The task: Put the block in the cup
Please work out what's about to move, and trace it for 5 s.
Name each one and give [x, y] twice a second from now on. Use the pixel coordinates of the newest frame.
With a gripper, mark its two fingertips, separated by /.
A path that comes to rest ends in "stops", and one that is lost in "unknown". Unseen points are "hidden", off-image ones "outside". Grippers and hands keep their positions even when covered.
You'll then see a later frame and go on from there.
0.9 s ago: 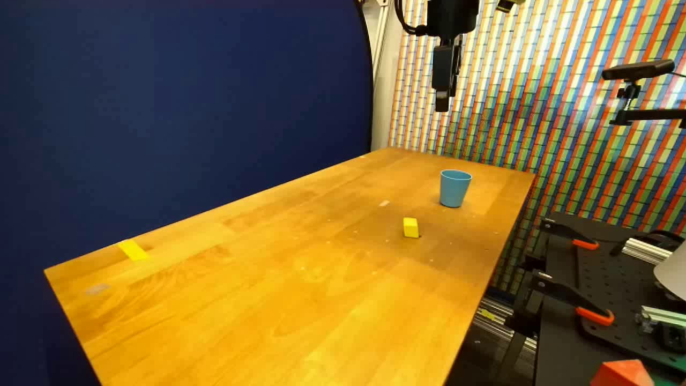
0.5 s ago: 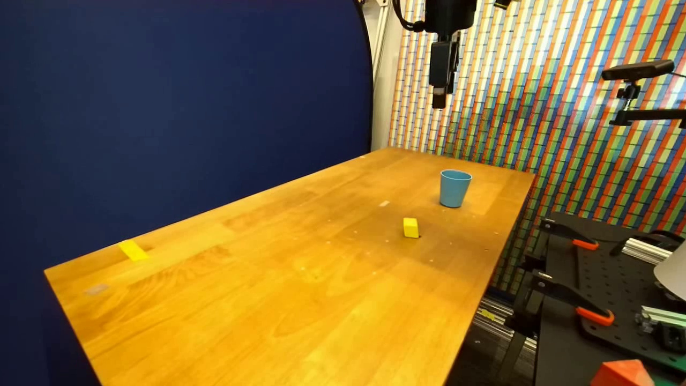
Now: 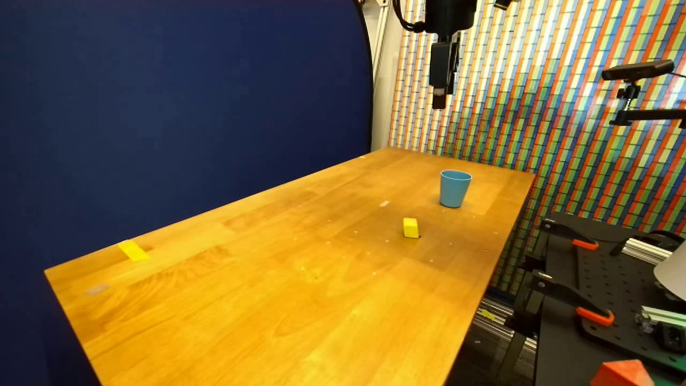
yellow block: [411, 227] [411, 227] hidden hidden hidden [408, 209] [431, 173] [448, 153] hidden hidden hidden
gripper: [446, 94]/[439, 108] [433, 159]/[426, 174] [418, 219]/[411, 237] [410, 221]/[403, 241] [405, 224]/[399, 240] [409, 211]/[404, 219] [437, 172]/[430, 177] [454, 150]/[445, 154] [464, 163]/[456, 166] [470, 166]/[457, 170] [469, 156]/[448, 164]

